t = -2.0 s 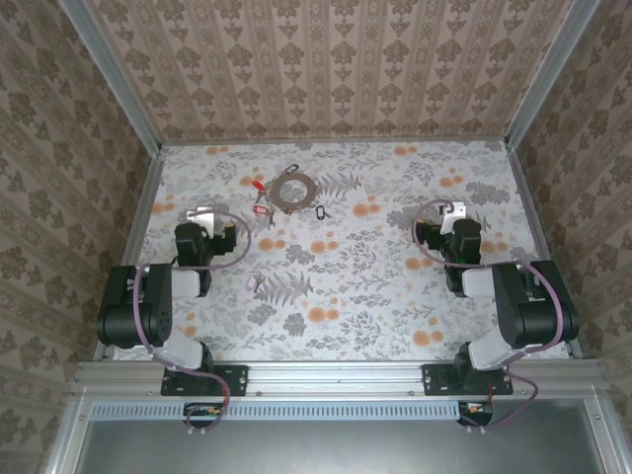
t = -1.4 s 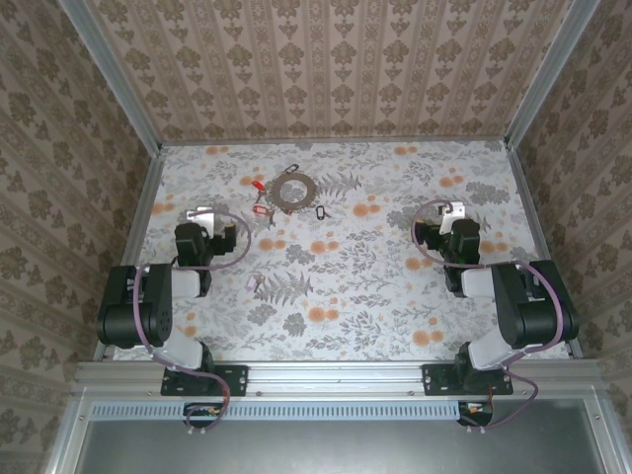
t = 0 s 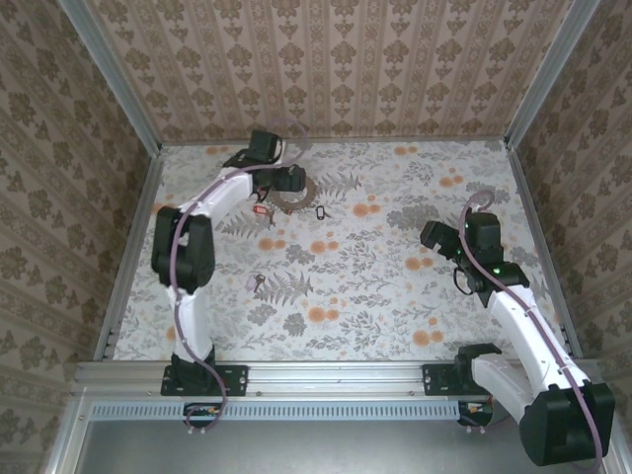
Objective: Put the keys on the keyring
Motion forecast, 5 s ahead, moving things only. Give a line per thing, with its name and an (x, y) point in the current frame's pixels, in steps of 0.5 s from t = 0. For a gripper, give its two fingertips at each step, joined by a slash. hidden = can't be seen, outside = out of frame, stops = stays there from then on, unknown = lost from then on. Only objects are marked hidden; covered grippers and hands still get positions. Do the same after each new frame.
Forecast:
large metal keyring with tagged keys: (291, 193) (291, 193) (330, 232) (368, 271) (368, 271) (368, 271) (360, 275) stops
robot's left gripper: (268, 179)/(299, 181) (300, 202)/(329, 206) (356, 249)/(385, 253) (320, 219)/(349, 214) (254, 242)/(282, 232) (258, 245)/(285, 244) (265, 244)/(293, 246) (278, 257)/(305, 269) (304, 268)/(324, 297) (311, 271)/(327, 304) (311, 271)/(328, 304)
robot's right gripper: (430, 230)/(462, 244) (424, 230)/(457, 243) (418, 231)/(450, 245) (417, 251)/(434, 258) (398, 274)/(409, 278) (391, 261)/(404, 264) (383, 271)/(393, 274) (380, 276)/(391, 278) (395, 262)/(405, 267) (387, 267)/(394, 272) (387, 271)/(394, 276)

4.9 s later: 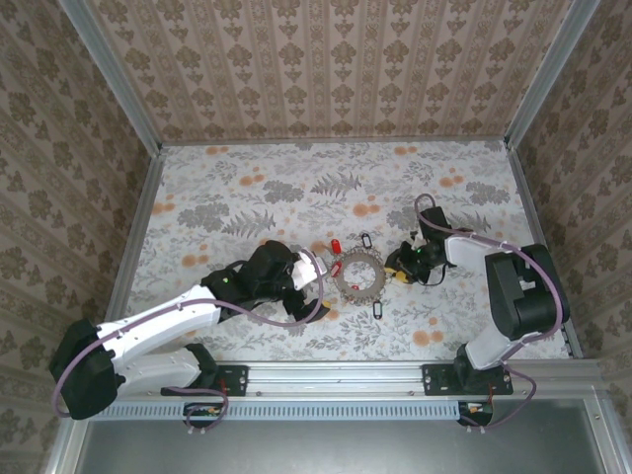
large metal keyring with tagged keys: (358, 275) (358, 275) (357, 275) (354, 270) (348, 276) (343, 280) (339, 281) (336, 281) (316, 308) (300, 329) (303, 325)
robot's left gripper: (311, 271)/(328, 304) (312, 271)/(328, 304) (312, 268)/(328, 302) (313, 253)/(329, 289) (291, 222)/(306, 252) (303, 241)/(308, 264) (319, 254)/(322, 273) (320, 265)/(320, 265) (317, 263)/(317, 263) (261, 224)/(271, 230) (219, 235)/(236, 236)
robot's right gripper: (386, 269)/(394, 275) (387, 271)/(391, 275) (386, 270)/(387, 270) (381, 256)/(381, 257) (357, 238)/(357, 238) (337, 258)/(338, 257) (323, 260)/(324, 259) (322, 261)/(322, 260) (332, 271)/(333, 257) (329, 301)/(329, 279) (314, 313)/(315, 290)

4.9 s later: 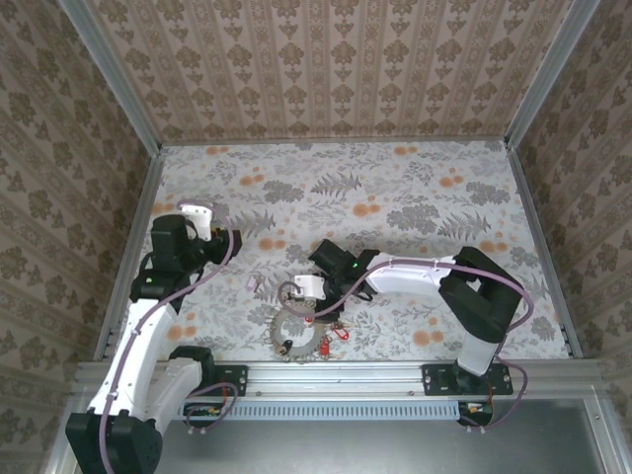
large metal keyring with tagged keys: (300, 329) (312, 311) (323, 299) (332, 292) (332, 292) (332, 292) (332, 292) (332, 292) (332, 292) (312, 272) (328, 280)
robot's left gripper: (220, 231)/(238, 232) (216, 245)/(235, 244) (216, 252)/(235, 251) (216, 260)/(235, 258) (216, 262)/(235, 260) (215, 262)/(234, 260) (215, 262)/(234, 260) (216, 264)/(235, 261) (217, 263)/(235, 261) (243, 252)/(258, 261) (294, 266)/(299, 284)
robot's right gripper: (315, 316)/(314, 293) (316, 299)/(323, 277) (334, 271)/(340, 250) (315, 298)/(312, 286) (312, 303)/(307, 294) (311, 298)/(305, 290) (306, 292)/(304, 288) (303, 290)/(301, 284) (302, 288)/(302, 287) (309, 253)/(309, 252) (317, 254)/(317, 253)

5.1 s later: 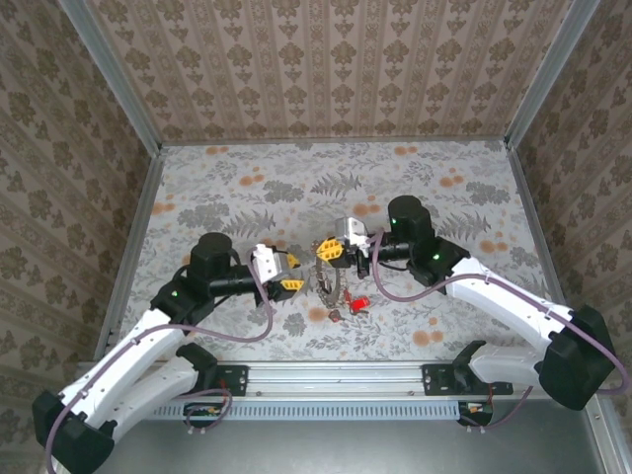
large metal keyring with tagged keys: (334, 283) (332, 280) (330, 276) (326, 273) (320, 274) (319, 276) (321, 274) (323, 280) (325, 279) stops
robot's left gripper: (299, 266)/(303, 282) (305, 257)/(309, 271) (311, 257)/(313, 269) (315, 251)/(318, 262) (315, 249)/(318, 257) (315, 247)/(317, 254) (316, 250)/(316, 250) (315, 258)/(315, 258) (309, 250)/(312, 260) (312, 249)/(315, 260) (318, 249)/(320, 259)

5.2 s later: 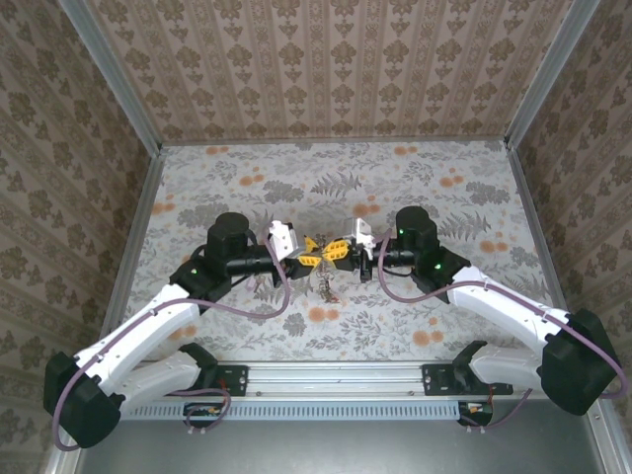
large metal keyring with tagged keys: (325, 272) (323, 280) (325, 283) (322, 286) (323, 286) (324, 286) (326, 286) (328, 289) stops
robot's left gripper: (318, 249)/(321, 260) (320, 255)/(320, 255) (321, 259)/(321, 260) (321, 265)/(321, 265) (320, 262)/(323, 273) (318, 260)/(321, 272) (321, 264)/(321, 265) (321, 267)/(321, 267) (322, 277)/(322, 277) (322, 277)/(322, 277) (321, 272)/(321, 282)
robot's right gripper: (323, 256)/(323, 255) (323, 256)/(323, 255) (325, 263)/(325, 260) (329, 272)/(329, 268) (331, 270)/(331, 269) (329, 264)/(329, 263) (329, 264)/(329, 263) (332, 272)/(333, 266) (332, 277)/(332, 265) (328, 277)/(328, 276) (329, 277)/(329, 276)

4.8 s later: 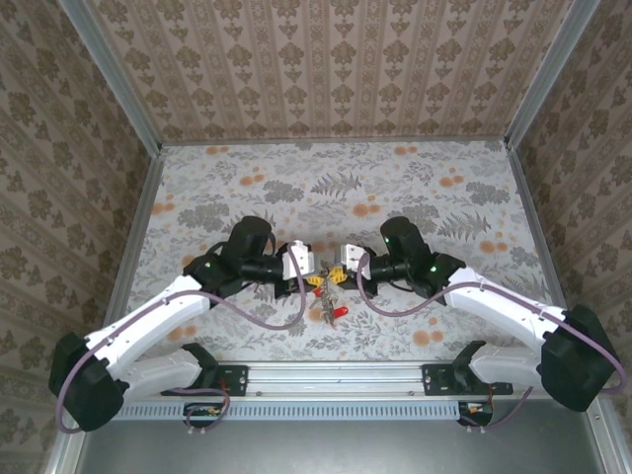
large metal keyring with tagged keys: (328, 295) (322, 286) (323, 288) (323, 287) (323, 286) (320, 291) (324, 297) (318, 297) (316, 289) (317, 283) (317, 283)
robot's left gripper: (322, 273)/(323, 281) (321, 265)/(322, 277) (314, 258)/(316, 268) (318, 263)/(319, 268) (320, 266)/(320, 266) (315, 268)/(315, 268) (318, 276)/(318, 276) (317, 274)/(317, 276) (311, 258)/(312, 273) (312, 260)/(313, 274) (314, 260)/(315, 266)
robot's right gripper: (330, 279)/(330, 278) (326, 269)/(326, 268) (324, 266)/(324, 265) (324, 265)/(324, 264) (323, 264)/(323, 263) (330, 280)/(330, 267) (325, 280)/(325, 272) (321, 276)/(321, 275) (321, 266)/(322, 266) (319, 263)/(319, 262) (317, 263)/(317, 262)

